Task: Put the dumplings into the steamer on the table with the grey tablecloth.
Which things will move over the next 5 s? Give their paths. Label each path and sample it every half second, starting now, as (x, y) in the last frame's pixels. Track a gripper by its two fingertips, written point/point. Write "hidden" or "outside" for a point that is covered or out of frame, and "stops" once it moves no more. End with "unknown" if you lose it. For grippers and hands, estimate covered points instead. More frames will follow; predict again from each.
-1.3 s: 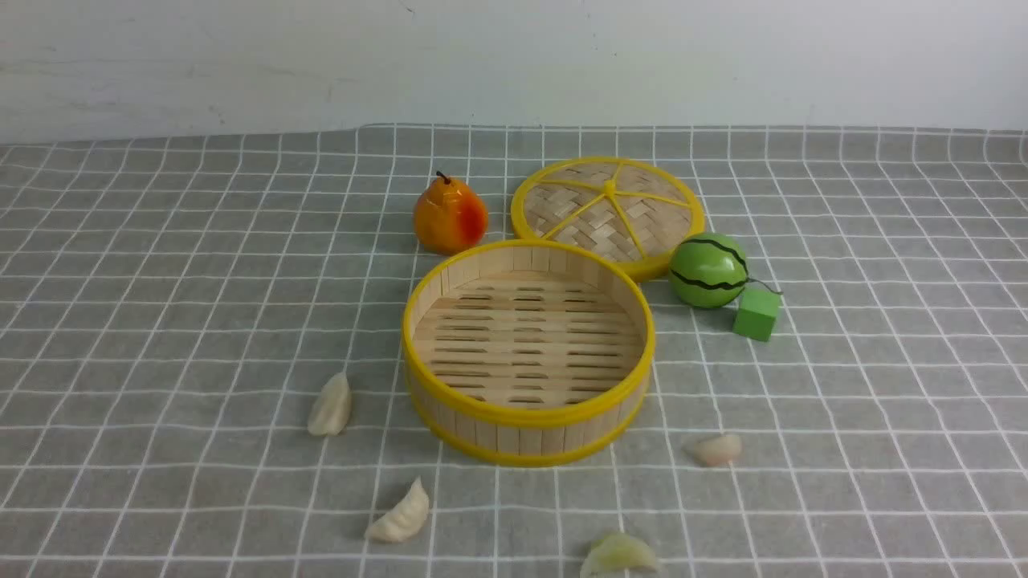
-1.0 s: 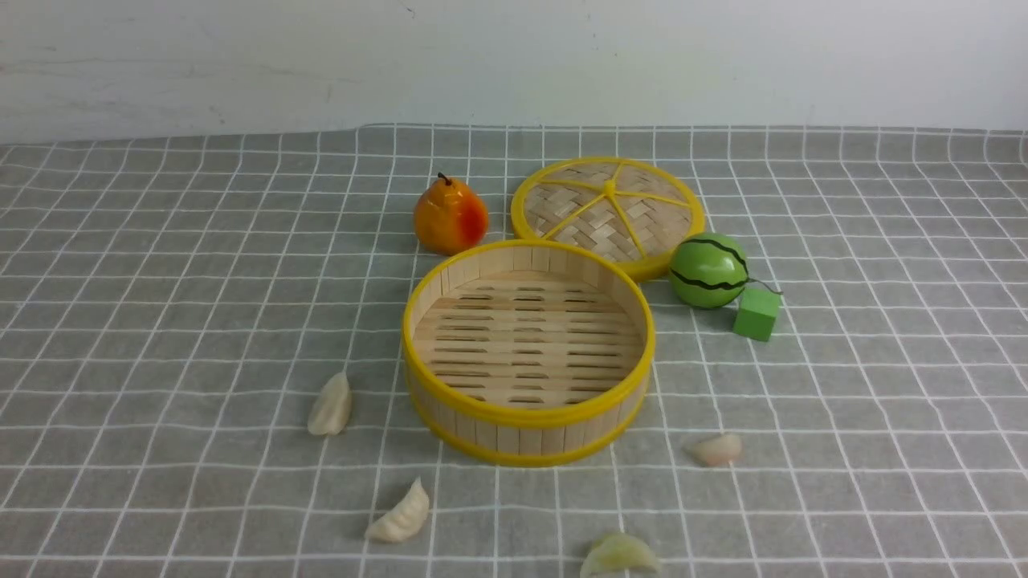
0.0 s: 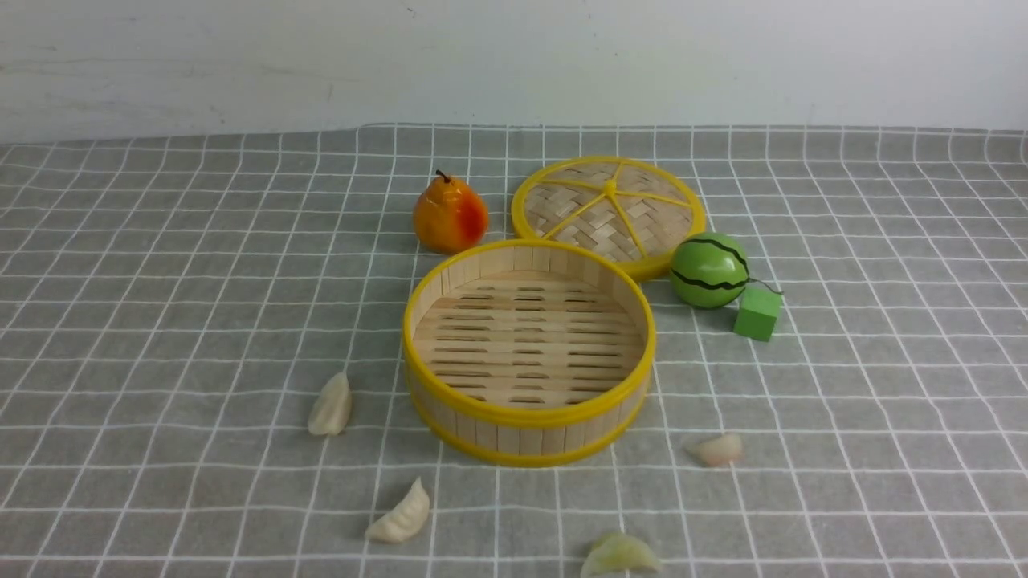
white dumpling: (331, 406) (331, 406) (331, 406) (331, 406) (331, 406) (331, 406) (331, 406) (332, 383) (449, 292) (553, 307) (568, 314)
robot's left gripper: outside outside outside/(36, 549) outside (100, 506)/(104, 506) (220, 420)/(301, 426) (286, 403)/(353, 409) (319, 416)/(351, 419) (439, 270)/(474, 276) (561, 316)/(593, 318) (536, 310)/(603, 313)
robot's right gripper: outside outside outside outside (893, 513)/(894, 512) (869, 562)/(870, 559) (855, 535)/(858, 531) (854, 527)/(859, 522) (854, 511)/(859, 506) outside outside

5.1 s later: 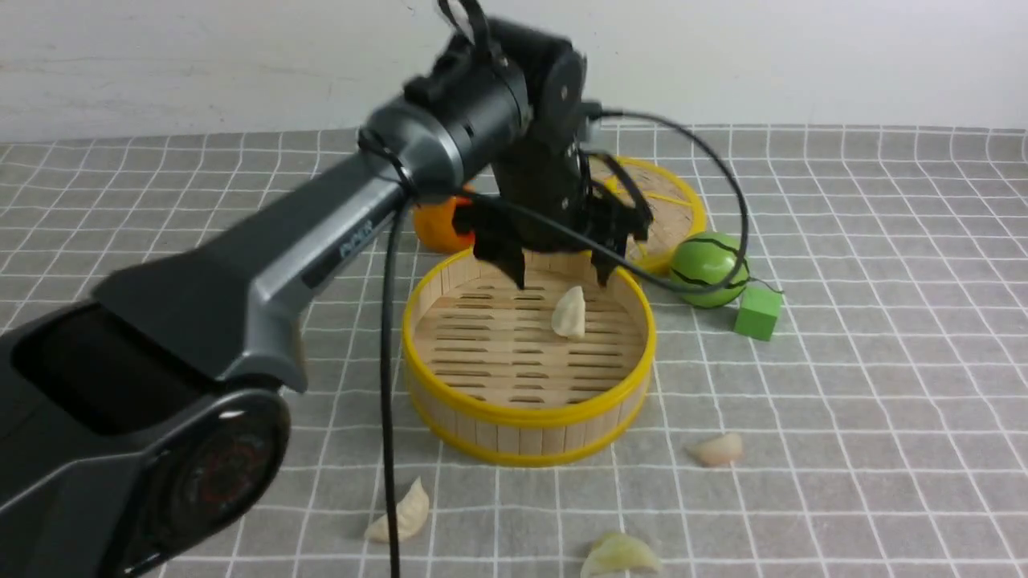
white dumpling: (402, 514) (402, 514) (402, 514) hidden hidden (488, 289) (488, 312) stops
robot's left gripper: (532, 266)/(609, 269) (420, 133)/(513, 138) (342, 465)/(416, 497) (388, 526)/(437, 550) (424, 445)/(444, 452) (492, 293)/(510, 297) (490, 330)/(507, 332) (461, 202)/(527, 206) outside (93, 497)/(93, 497) outside
robot's right gripper: outside (1010, 432)/(1020, 422) (980, 450)/(990, 439) (989, 483)/(1000, 470) (993, 480)/(1006, 465) outside (967, 564)/(980, 547) (965, 574)/(975, 556) (773, 524)/(779, 507) (638, 543)/(647, 483) outside/(617, 531)

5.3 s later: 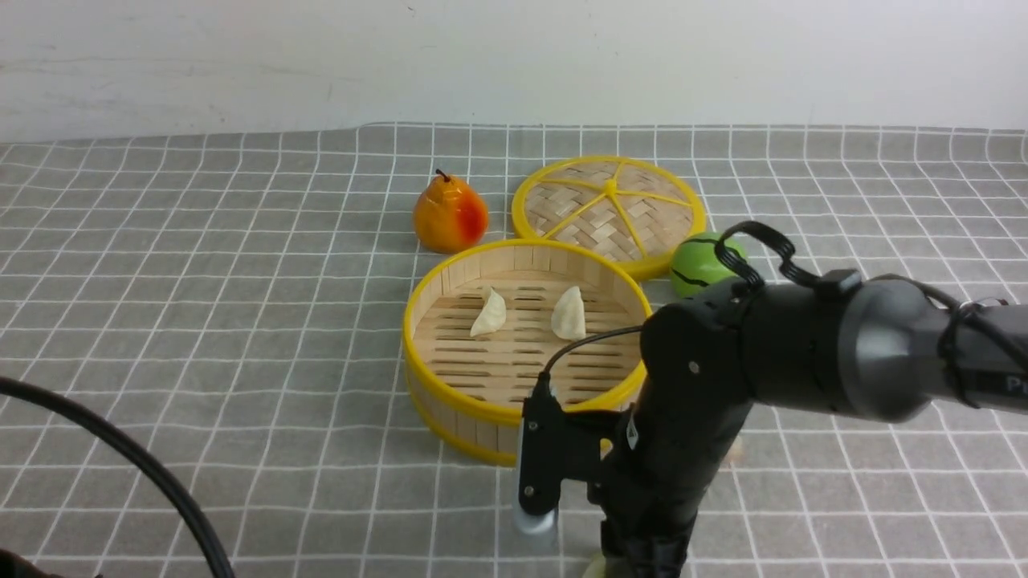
pale green dumpling: (620, 567) (547, 418) (505, 345) (500, 357) (496, 366) stops
pink dumpling: (716, 450) (716, 450) (716, 450) (716, 450) (716, 450) (716, 450) (716, 450) (717, 447) (725, 420) (662, 373) (568, 362)
robot's right gripper: (615, 576)/(614, 548) (533, 367)/(548, 347) (490, 359)/(511, 348) (492, 359)/(548, 327) (619, 278)/(671, 214) (761, 432)/(801, 386) (709, 469)/(723, 415) (714, 468)/(720, 432) (713, 462)/(718, 441) (636, 335)/(653, 322) (542, 363)/(561, 354)

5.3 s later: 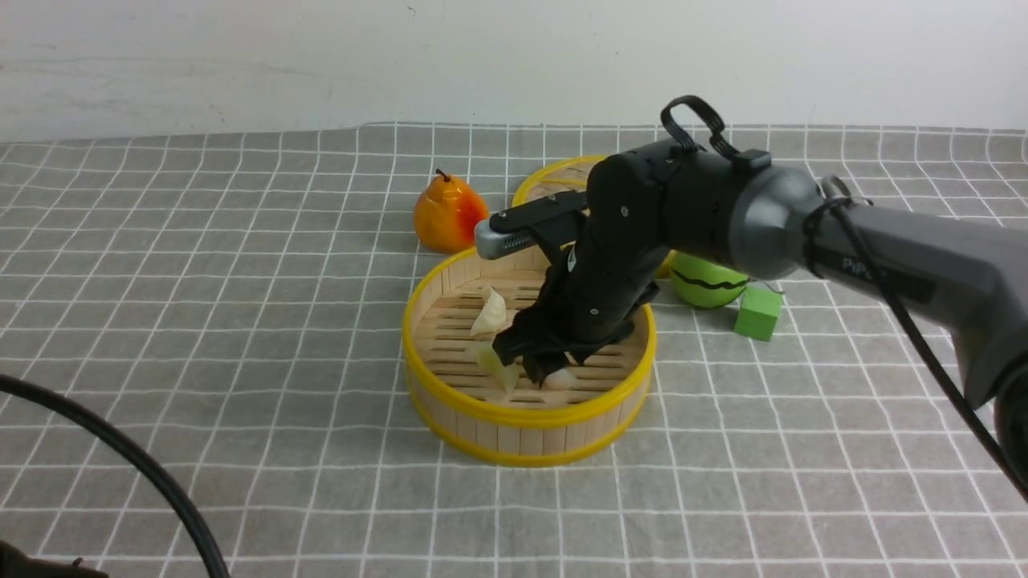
robot's left gripper: outside (157, 452)/(165, 454) (140, 503)/(147, 506) (142, 522)/(152, 526) (141, 522)/(153, 527) (141, 525)/(155, 531) (140, 526)/(156, 533) (140, 530)/(158, 537) (139, 530)/(159, 538) (137, 529)/(160, 538) (53, 499)/(53, 499)
robot's right gripper: (530, 372)/(571, 354) (577, 265)/(593, 258) (728, 232)/(728, 232) (997, 224)/(998, 223) (990, 256)/(993, 254) outside outside outside stops

